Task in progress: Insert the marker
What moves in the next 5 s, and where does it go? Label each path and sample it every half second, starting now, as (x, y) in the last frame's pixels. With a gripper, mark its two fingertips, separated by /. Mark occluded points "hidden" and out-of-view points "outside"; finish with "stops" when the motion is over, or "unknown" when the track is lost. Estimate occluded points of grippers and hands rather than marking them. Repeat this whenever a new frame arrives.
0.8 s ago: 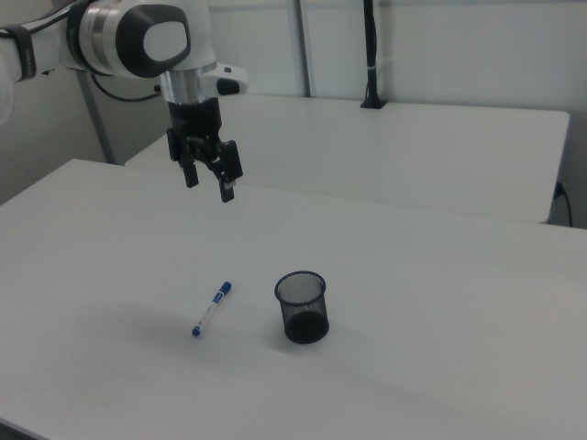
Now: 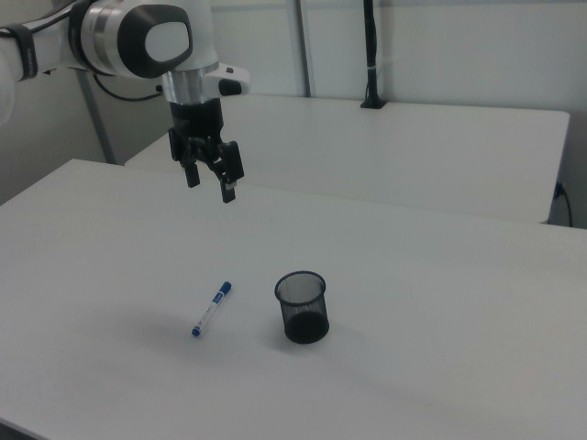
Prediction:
blue and white marker: (212, 309) (212, 309) (212, 309) (212, 309) (212, 309) (209, 308) (208, 304) (222, 275) (235, 246) (253, 221) (298, 216)
gripper: (229, 200)/(197, 186) (229, 207)/(197, 192) (224, 235)/(192, 222) (228, 271)/(201, 261) (226, 294)/(206, 288) (223, 299)/(212, 295) (220, 298)/(214, 297) (222, 295)/(217, 293) (237, 252)/(231, 250) (265, 206)/(259, 204) (310, 201)/(304, 198)

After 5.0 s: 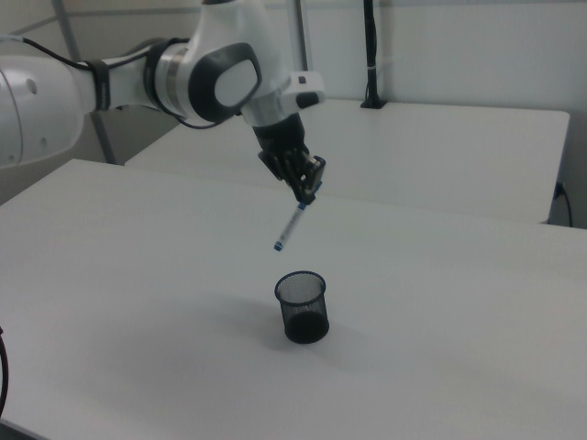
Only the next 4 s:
blue and white marker: (298, 216) (305, 235) (312, 253) (317, 270) (312, 281) (307, 292) (305, 297) stops
gripper: (311, 201)/(304, 199) (345, 229)/(338, 227) (340, 251)/(333, 250) (330, 254)/(323, 252) (328, 260)/(321, 258) (331, 262)/(314, 257) (326, 255)/(290, 244) (270, 218)/(235, 207) (218, 199)/(186, 188)

